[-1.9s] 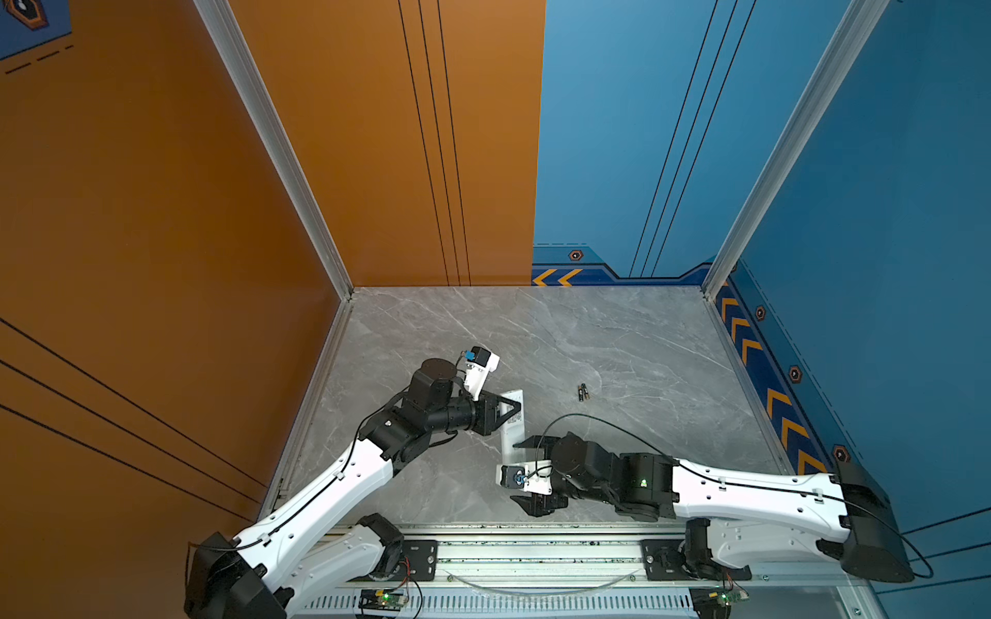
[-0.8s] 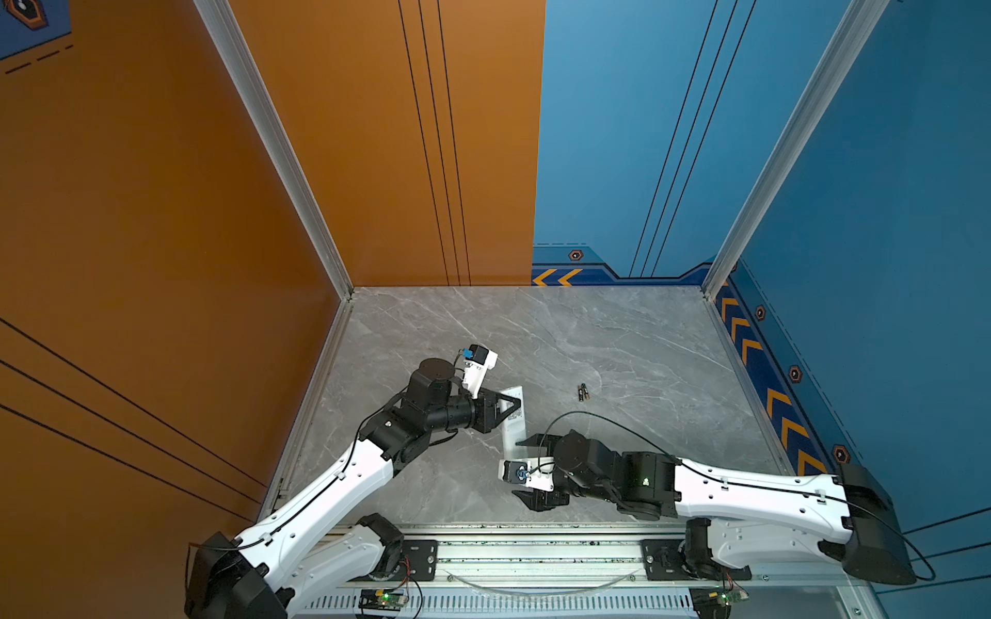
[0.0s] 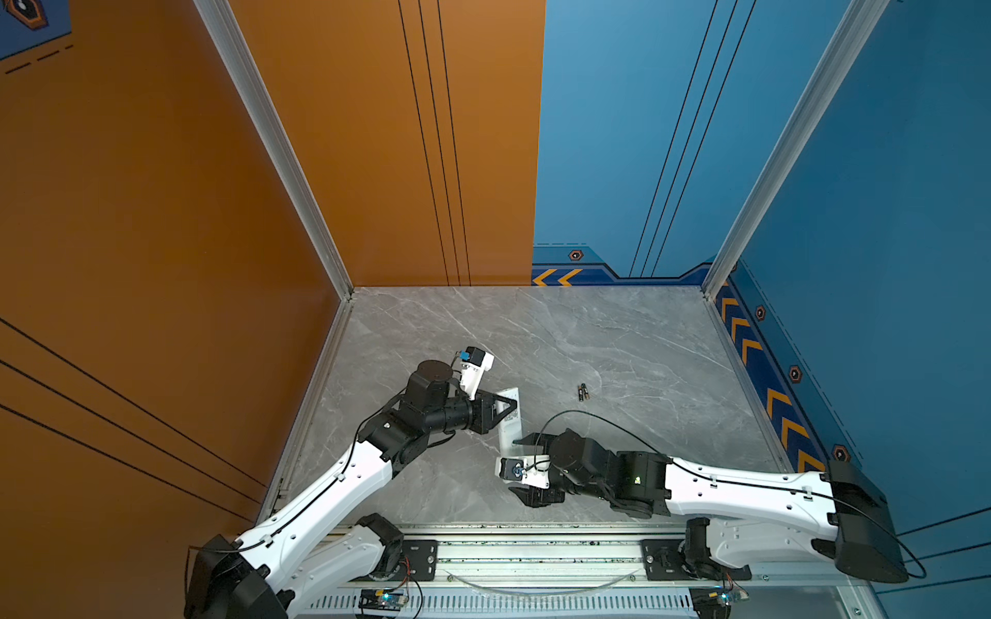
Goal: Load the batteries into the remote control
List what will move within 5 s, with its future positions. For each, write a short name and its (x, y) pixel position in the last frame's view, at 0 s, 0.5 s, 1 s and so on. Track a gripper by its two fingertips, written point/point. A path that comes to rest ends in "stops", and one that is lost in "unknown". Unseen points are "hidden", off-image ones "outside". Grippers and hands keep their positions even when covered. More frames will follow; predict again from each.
white remote control: (511, 436) (507, 441) (507, 445) (509, 447) (509, 447) (509, 447) (509, 447) (510, 444) (511, 441) (508, 435) (489, 414)
white battery cover: hidden hidden hidden hidden hidden hidden hidden hidden hidden (512, 467) (499, 443)
robot's left gripper: (511, 404)/(516, 405) (508, 409)/(513, 410) (508, 412)/(513, 413) (510, 414)/(514, 415) (510, 414)/(515, 415) (510, 413)/(514, 415) (510, 412)/(515, 413) (510, 409)/(515, 411) (511, 407)/(515, 408) (510, 405)/(515, 406) (478, 383)/(483, 382)
robot's right gripper: (511, 485)/(516, 444) (509, 487)/(511, 451) (510, 489)/(512, 456) (513, 490)/(514, 458) (514, 491)/(515, 459) (514, 491)/(515, 458) (514, 491)/(515, 457) (514, 492)/(516, 453) (514, 493)/(517, 450) (515, 483)/(521, 438) (537, 419)/(562, 389)

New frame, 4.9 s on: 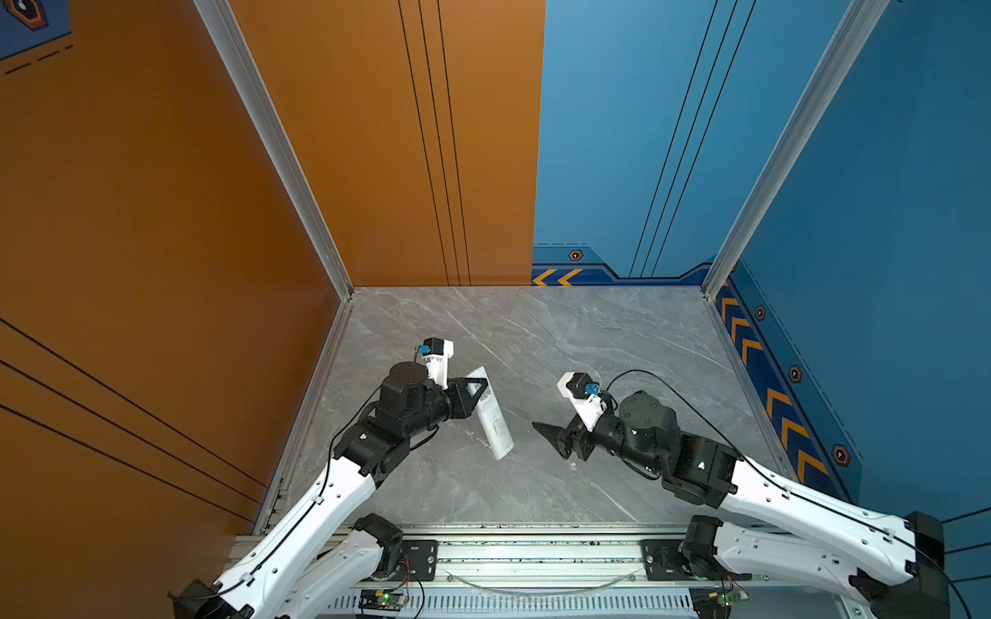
robot's right gripper: (535, 423)/(560, 391) (519, 432)/(541, 409) (498, 435)/(518, 417) (490, 438)/(508, 423) (489, 438)/(502, 426) stops

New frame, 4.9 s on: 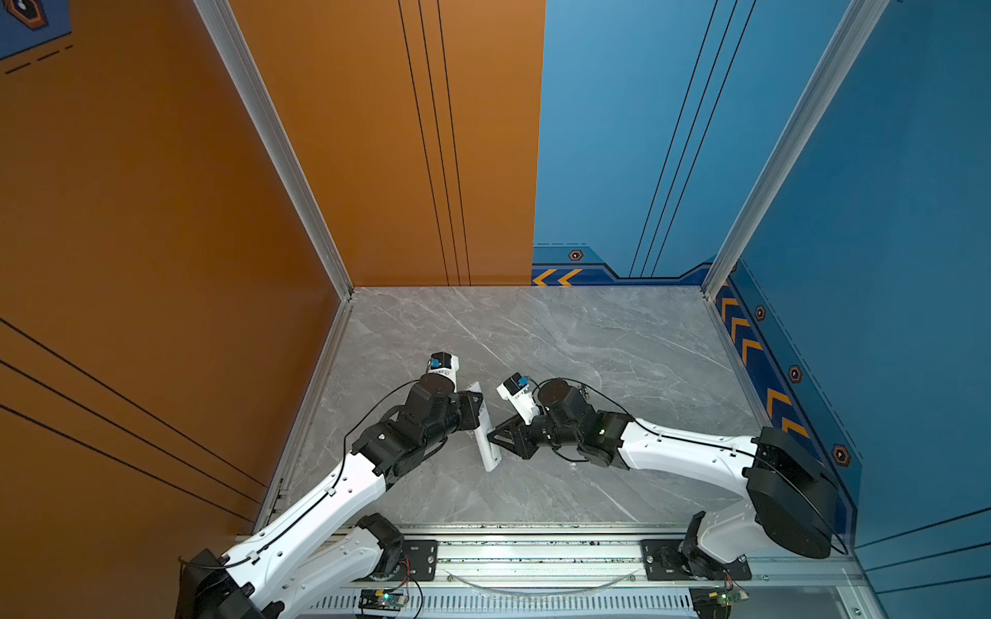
white battery cover: (495, 452) (514, 450) hidden hidden hidden (548, 452) stops
robot's right gripper: (490, 436)/(496, 431) (505, 434)/(511, 429) (532, 440)/(539, 433) (541, 442)/(549, 435) (543, 446)/(551, 438) (543, 439)/(555, 429) (571, 404)/(587, 398) (580, 390)/(592, 386) (573, 390)/(583, 387) (572, 394)/(581, 391) (565, 395)/(574, 392)

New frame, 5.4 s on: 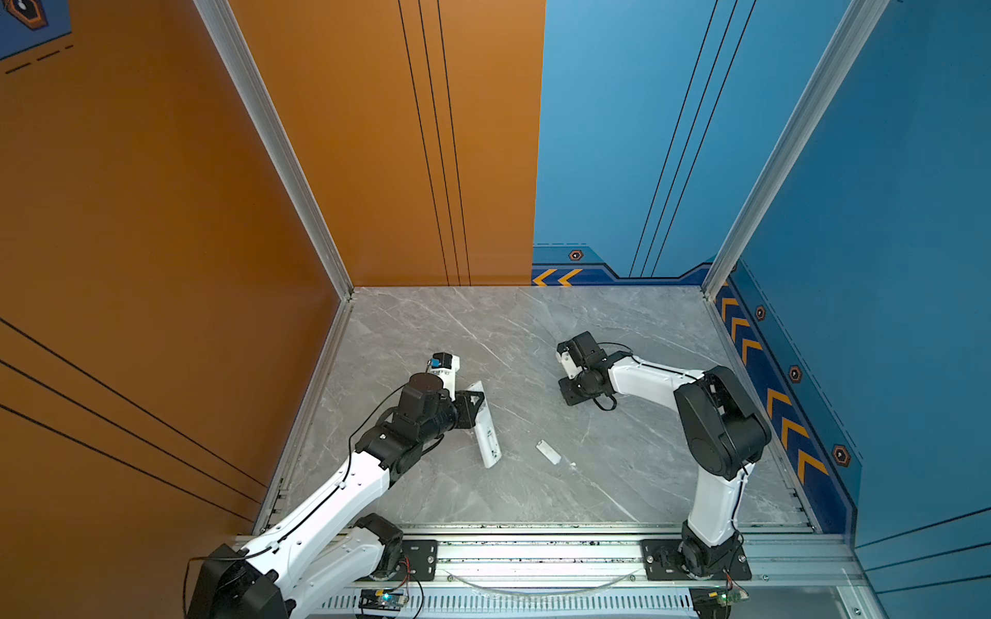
white remote control: (483, 424) (483, 429) (485, 437) (486, 441) (486, 443) (486, 443) (486, 443) (484, 445) stops
robot's left gripper: (476, 396)/(482, 396) (475, 399)/(481, 399) (476, 410)/(482, 409) (477, 414)/(482, 413) (476, 413)/(482, 413) (476, 414)/(482, 413) (479, 414)/(484, 415) (477, 417)/(482, 418) stops
robot's right gripper: (566, 395)/(571, 393) (563, 396)/(565, 395) (551, 413)/(553, 412) stops

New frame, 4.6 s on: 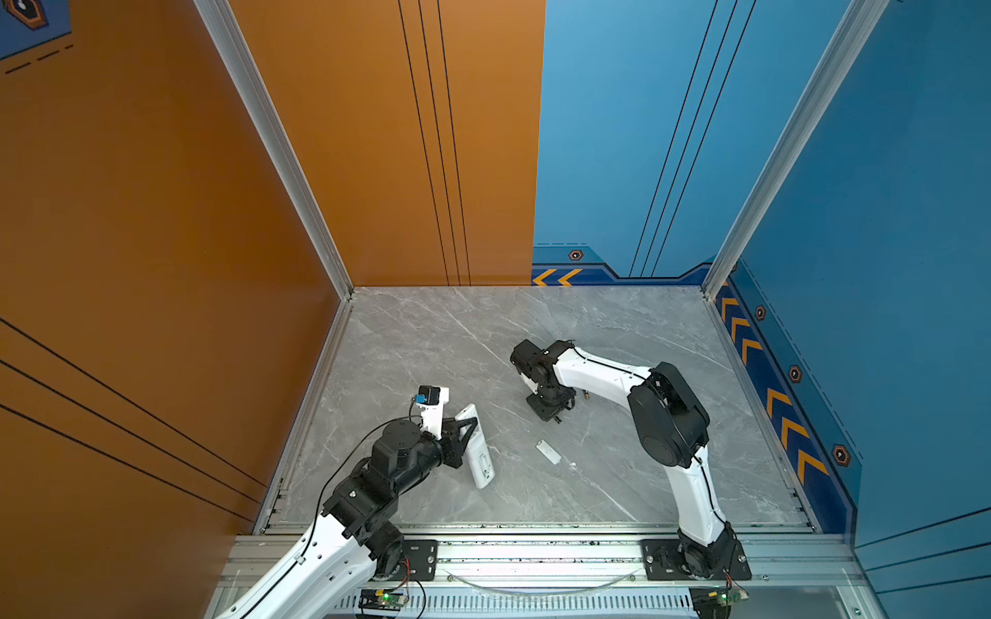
white remote control: (475, 446) (476, 446) (476, 445) (474, 442) (475, 433) (480, 424) (485, 418) stops
small dark battery: (559, 419) (562, 424) (564, 427) hidden hidden (536, 422) (527, 427) (515, 433) (503, 435) (497, 432) (494, 432)
robot's left gripper: (470, 420)/(476, 422) (470, 420)/(476, 421) (469, 420)/(475, 421) (463, 414)/(469, 414) (464, 406)/(469, 405) (467, 397)/(472, 397) (472, 390)/(475, 391) stops
robot's right gripper: (551, 413)/(554, 410) (551, 412)/(553, 411) (557, 422)/(558, 421) (549, 424)/(550, 423) (543, 412)/(544, 410) (539, 417)/(540, 416) (528, 422)/(529, 420) (519, 429)/(520, 426) (504, 434)/(505, 432) (499, 428)/(501, 425) (494, 429)/(496, 427)

